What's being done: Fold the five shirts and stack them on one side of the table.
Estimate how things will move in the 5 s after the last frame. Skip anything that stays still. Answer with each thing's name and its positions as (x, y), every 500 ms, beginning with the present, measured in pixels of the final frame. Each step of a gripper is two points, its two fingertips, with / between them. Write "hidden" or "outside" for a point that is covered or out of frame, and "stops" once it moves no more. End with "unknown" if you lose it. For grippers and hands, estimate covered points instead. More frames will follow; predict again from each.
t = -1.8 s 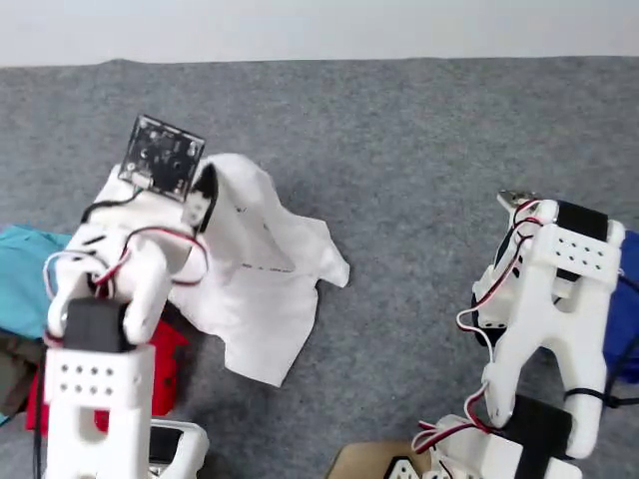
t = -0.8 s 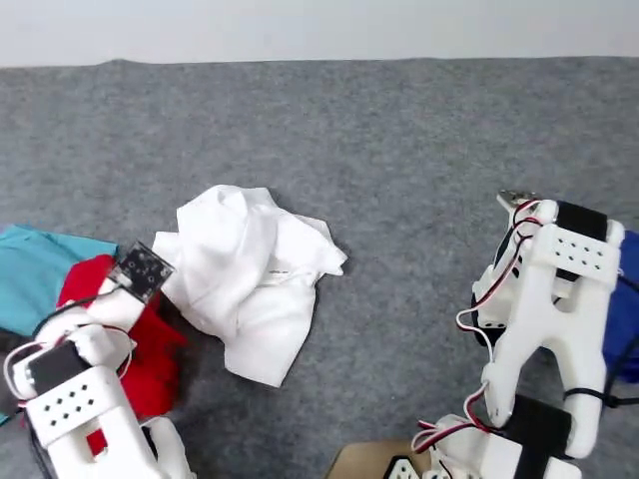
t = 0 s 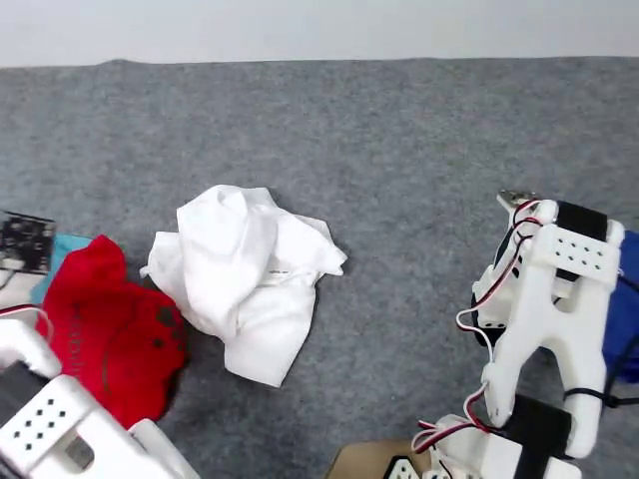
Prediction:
red shirt: (110, 337) (110, 337) (110, 337) (110, 337) (103, 330) (92, 321) (63, 306) (33, 291) (11, 279) stops
left gripper: (15, 299)/(42, 309) (40, 303)/(71, 314) (65, 307)/(100, 319) (90, 311)/(130, 323) (73, 294)/(98, 302) (62, 277)/(76, 282) (74, 265)/(95, 269) (85, 253)/(115, 256) (127, 243)/(163, 249) (216, 253)/(242, 267) (196, 234)/(208, 242)
right gripper: (481, 340)/(498, 325) (481, 340)/(498, 325) (481, 340)/(498, 325) (481, 340)/(498, 325) (481, 340)/(498, 325) (479, 339)/(496, 324) (469, 332)/(486, 319) (459, 326)/(476, 314) (451, 320)/(468, 309) stops

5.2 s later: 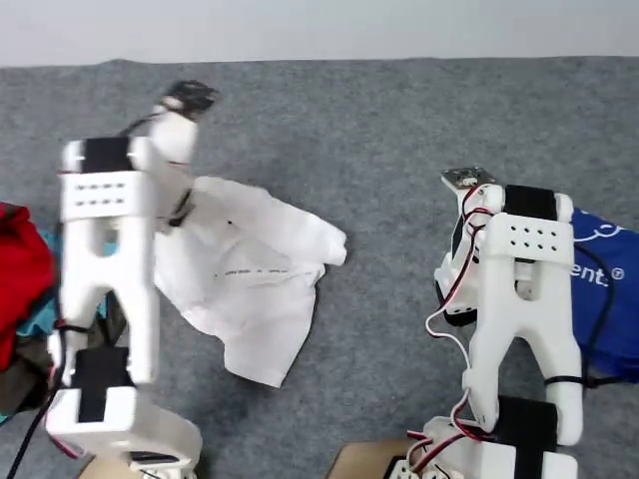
white printed T-shirt: (246, 273) (227, 278) (209, 283) (202, 284) (201, 282) (198, 269) (201, 240) (226, 212) (202, 240) (126, 277) (130, 287)
left gripper: (172, 217)/(180, 221) (178, 232)/(195, 242) (185, 246)/(211, 263) (211, 269)/(238, 287) (215, 250)/(233, 263) (188, 186)/(198, 191) (153, 111)/(166, 115) (133, 55)/(148, 56) (154, 92)/(167, 95) outside outside

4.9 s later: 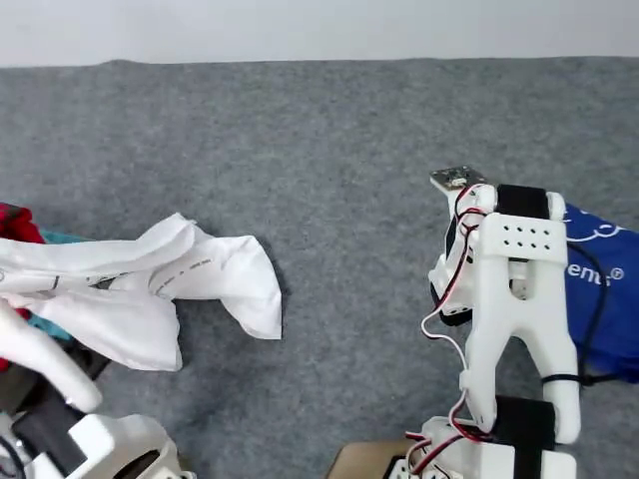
white printed T-shirt: (130, 287) (130, 287) (130, 287) (130, 286) (131, 282) (132, 278) (120, 280) (106, 284) (92, 287) stops
left gripper: outside outside outside (177, 219)/(205, 222) (167, 204)/(186, 207) (156, 189)/(167, 191) outside outside outside (0, 297)/(6, 299) (0, 297)/(6, 299)
right gripper: (446, 320)/(463, 309) (446, 323)/(463, 311) (445, 325)/(462, 313) (442, 325)/(459, 313) (436, 323)/(454, 311) (430, 320)/(448, 308) (375, 288)/(392, 273) (306, 249)/(323, 230) (238, 210)/(255, 188) (143, 245)/(159, 216) (111, 302)/(123, 276)

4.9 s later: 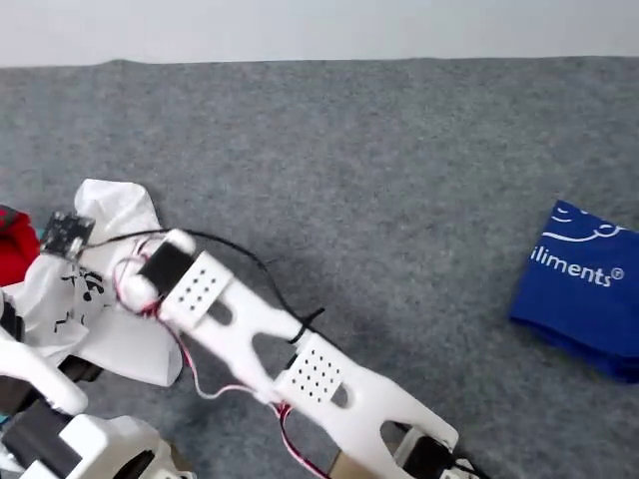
white printed T-shirt: (96, 287) (96, 289) (134, 283) (172, 277) (210, 271) (238, 295) (255, 321) stops
left gripper: (0, 297)/(6, 299) (0, 297)/(6, 299) (21, 277)/(28, 278) (41, 256)/(50, 257) (62, 236)/(72, 236) (71, 252)/(81, 252) (78, 273)/(88, 274) stops
right gripper: (108, 299)/(122, 269) (122, 312)/(128, 302) (179, 279)/(185, 271) (236, 246)/(243, 239) (294, 214)/(301, 208) (326, 279)/(337, 266) (349, 349)/(364, 327) (344, 302)/(371, 274) (315, 237)/(341, 215) (293, 216)/(313, 199) (287, 221)/(298, 211)

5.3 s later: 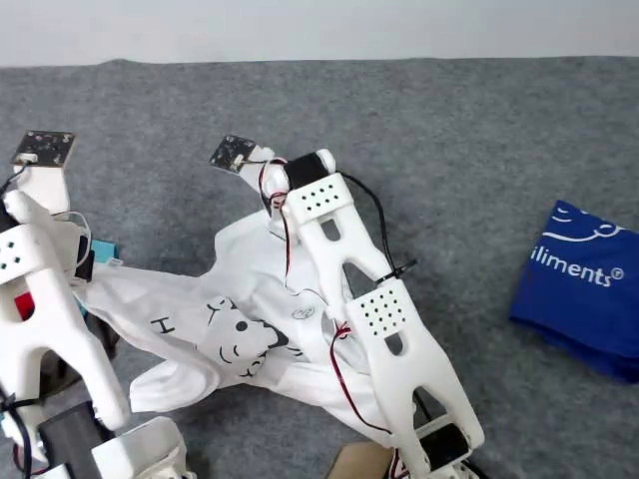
white printed T-shirt: (255, 322) (258, 282) (275, 195) (275, 181) (218, 253) (104, 321) (103, 326) (120, 303) (221, 243) (271, 262) (255, 321)
left gripper: (78, 273)/(88, 274) (74, 233)/(84, 233) (68, 128)/(81, 128) (0, 79)/(7, 78) (12, 117)/(20, 120) (35, 160)/(50, 165) outside (67, 157)/(81, 159) (202, 62)/(218, 68) (212, 125)/(226, 132) (142, 244)/(154, 247)
right gripper: (283, 225)/(290, 218) (333, 147)/(342, 141) (431, 68)/(442, 60) (562, 90)/(577, 83) (632, 163)/(637, 154) (590, 145)/(599, 136) (438, 166)/(454, 154) (486, 219)/(515, 200) (489, 288)/(522, 268) (441, 317)/(471, 296) (382, 326)/(408, 302)

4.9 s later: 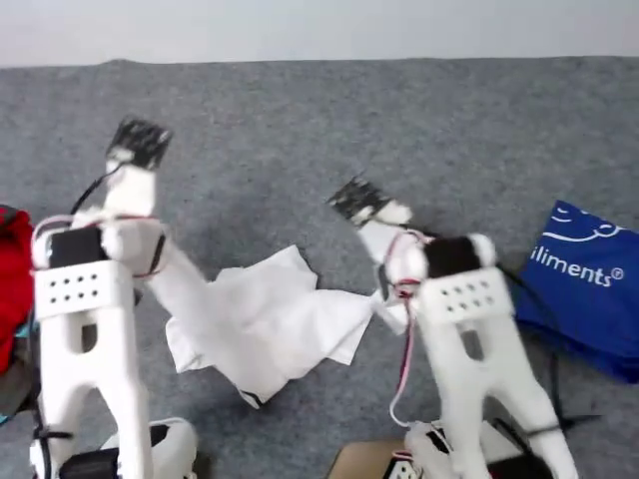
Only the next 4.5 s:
white printed T-shirt: (258, 319) (245, 327) (245, 327) (245, 327) (245, 320) (245, 302) (245, 285) (260, 238) (285, 190) (314, 215)
left gripper: (149, 232)/(161, 236) (115, 293)/(126, 295) (115, 293)/(126, 295) (116, 295)/(127, 297) (114, 284)/(125, 286) (105, 250)/(116, 251) (97, 216)/(108, 216) (67, 145)/(79, 144) (27, 77)/(41, 75) (7, 123)/(21, 119)
right gripper: (390, 321)/(417, 297) (348, 344)/(370, 320) (323, 352)/(343, 328) (319, 350)/(334, 333) (328, 329)/(336, 321) (350, 280)/(358, 272) (372, 231)/(381, 223) (436, 149)/(448, 141) (529, 75)/(543, 66) (616, 122)/(622, 111)

